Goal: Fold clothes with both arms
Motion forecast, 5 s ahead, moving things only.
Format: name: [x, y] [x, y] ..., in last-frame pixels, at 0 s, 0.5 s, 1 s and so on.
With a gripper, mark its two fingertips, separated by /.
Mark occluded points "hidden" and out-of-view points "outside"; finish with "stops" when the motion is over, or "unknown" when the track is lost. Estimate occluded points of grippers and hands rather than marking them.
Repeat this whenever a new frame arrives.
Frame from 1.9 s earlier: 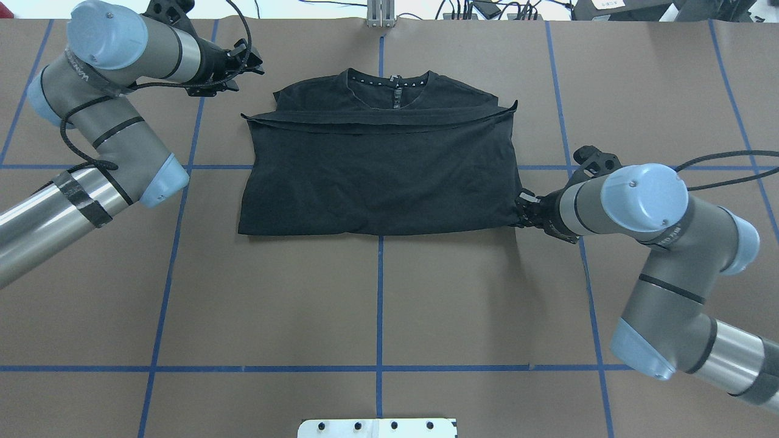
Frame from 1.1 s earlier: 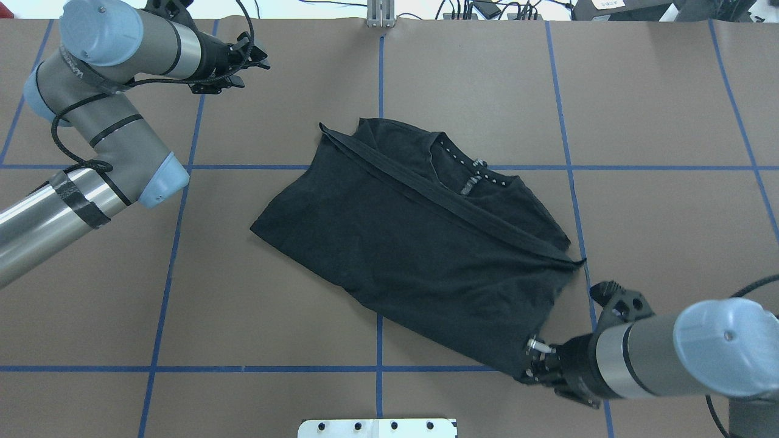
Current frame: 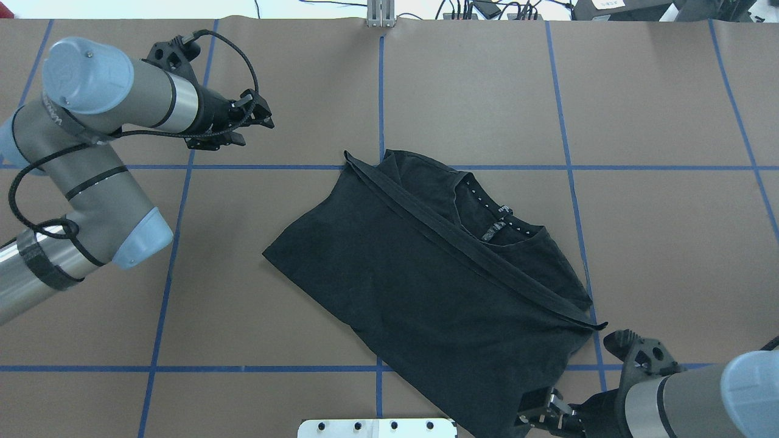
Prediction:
black t-shirt: [442, 287] [442, 287] [442, 287] [442, 287] [442, 287] [442, 287] [435, 279] [411, 248] [401, 211] [399, 203] [399, 203]
robot's left gripper: [246, 139]/[272, 123] [255, 210]/[295, 191] [250, 267]/[290, 252] [258, 271]/[294, 258] [263, 265]/[296, 253] [268, 256]/[290, 248] [277, 231]/[278, 231] [294, 129]/[295, 129] [328, 68]/[329, 67] [327, 52]/[354, 43] [296, 67]/[332, 55]
robot's right gripper: [519, 424]/outside [507, 334]/[556, 375] [479, 293]/[528, 334] [477, 291]/[526, 332] [477, 291]/[525, 332] [477, 293]/[526, 335] [478, 292]/[527, 334] [481, 282]/[529, 324] [483, 276]/[530, 318] [473, 267]/[518, 307] [464, 285]/[512, 302]

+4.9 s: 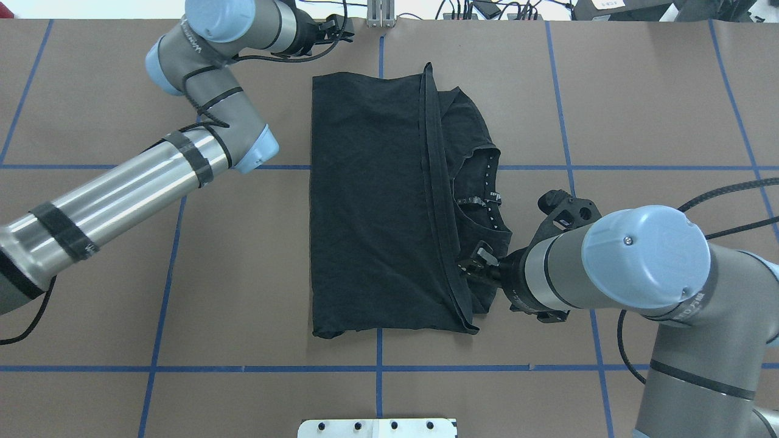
black t-shirt: [399, 203] [399, 203] [399, 203] [399, 203] [400, 204] [401, 204] [408, 212] [415, 219] stops
robot's left gripper: [302, 61]/[339, 49] [275, 82]/[311, 71] [265, 91]/[300, 80] stops
robot's right gripper: [464, 280]/[512, 302] [468, 319]/[504, 312] [463, 320]/[480, 311] [457, 318]/[476, 307] [467, 313]/[467, 313] [468, 308]/[468, 308] [507, 321]/[507, 321] [502, 329]/[513, 328] [482, 315]/[516, 326] [478, 303]/[504, 322] [481, 302]/[508, 322]

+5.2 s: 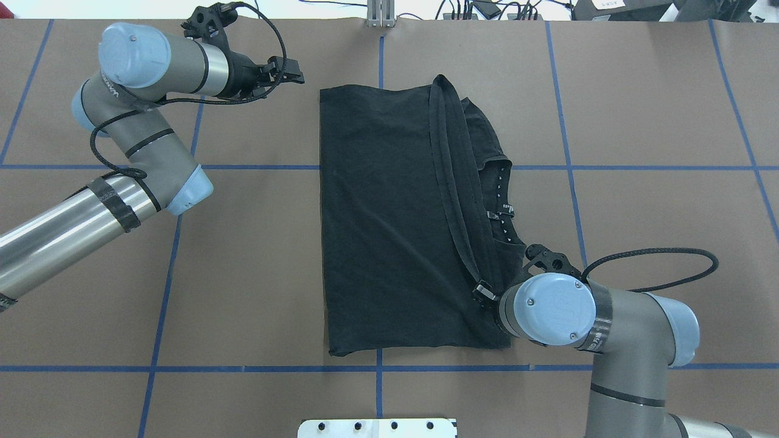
robot's left gripper: [268, 93]/[303, 80] [269, 93]/[303, 80] [268, 93]/[303, 79] [268, 93]/[302, 79] [266, 95]/[301, 81] [253, 108]/[286, 92] [269, 199]/[298, 171] [287, 287]/[318, 257] [311, 335]/[343, 310] [323, 362]/[349, 343] [328, 366]/[350, 351]
robot's right gripper: [486, 303]/[515, 324] [484, 304]/[521, 331] [485, 308]/[514, 329] [491, 312]/[506, 322] [496, 313]/[498, 314] [493, 317]/[496, 319] [492, 322]/[494, 324] stops

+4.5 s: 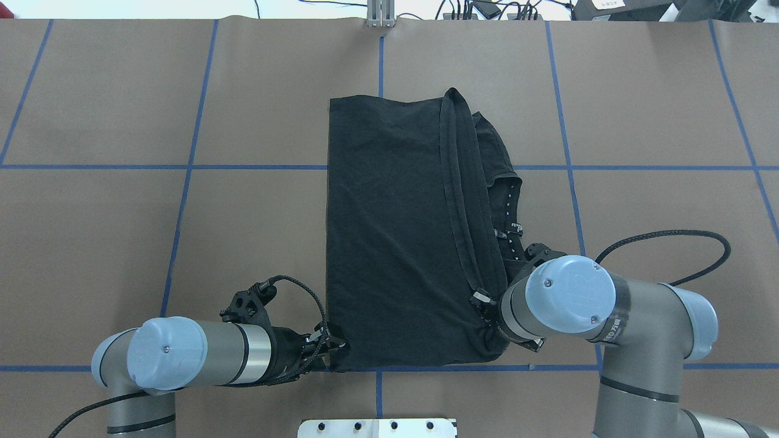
black t-shirt: [420, 232] [420, 232] [420, 232] [421, 212] [424, 182] [424, 164] [424, 152] stops
robot's left gripper: [323, 363]/[349, 343] [329, 366]/[350, 351] [343, 359]/[344, 359] [345, 312]/[346, 311] [347, 198]/[348, 197] [342, 123]/[343, 122] [323, 93]/[337, 82] [304, 83]/[338, 56] [271, 77]/[310, 60] [155, 102]/[196, 104] [27, 111]/[68, 126]
robot's right gripper: [491, 324]/[493, 326] [491, 324]/[493, 326] [490, 324]/[493, 325] [497, 300]/[499, 302] [505, 210]/[506, 212] [482, 132]/[484, 134] [471, 86]/[479, 92] [460, 52]/[491, 73] [499, 50]/[537, 71] [632, 65]/[675, 74] [770, 104]/outside

